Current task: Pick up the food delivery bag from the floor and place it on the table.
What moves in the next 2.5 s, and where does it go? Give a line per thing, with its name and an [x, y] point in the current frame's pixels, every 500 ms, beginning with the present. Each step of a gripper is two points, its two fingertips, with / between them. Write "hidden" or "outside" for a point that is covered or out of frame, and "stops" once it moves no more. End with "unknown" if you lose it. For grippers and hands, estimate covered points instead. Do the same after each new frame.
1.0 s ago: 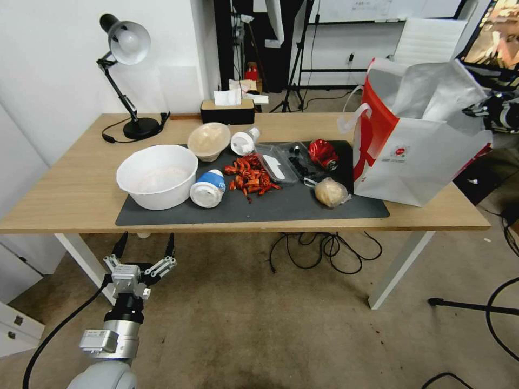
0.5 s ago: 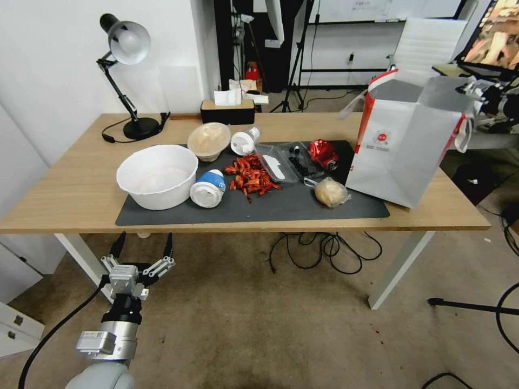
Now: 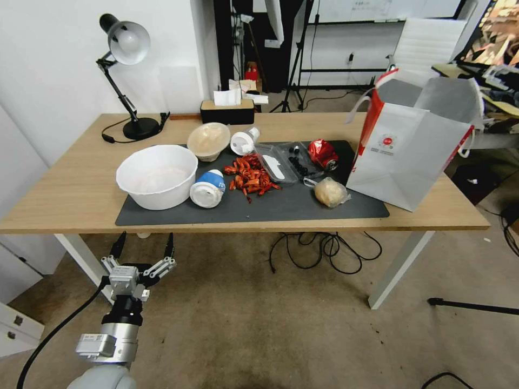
robot's left gripper: [126, 232]/[171, 234] [119, 227]/[166, 228] [117, 225]/[164, 226] [118, 225]/[164, 226] [118, 228]/[164, 229] [117, 237]/[162, 237]
robot's right gripper: outside/[490, 64] [499, 58]/[466, 41] [441, 149]/[400, 149] [428, 217]/[385, 216] [419, 231]/[377, 229] [408, 240]/[370, 238]

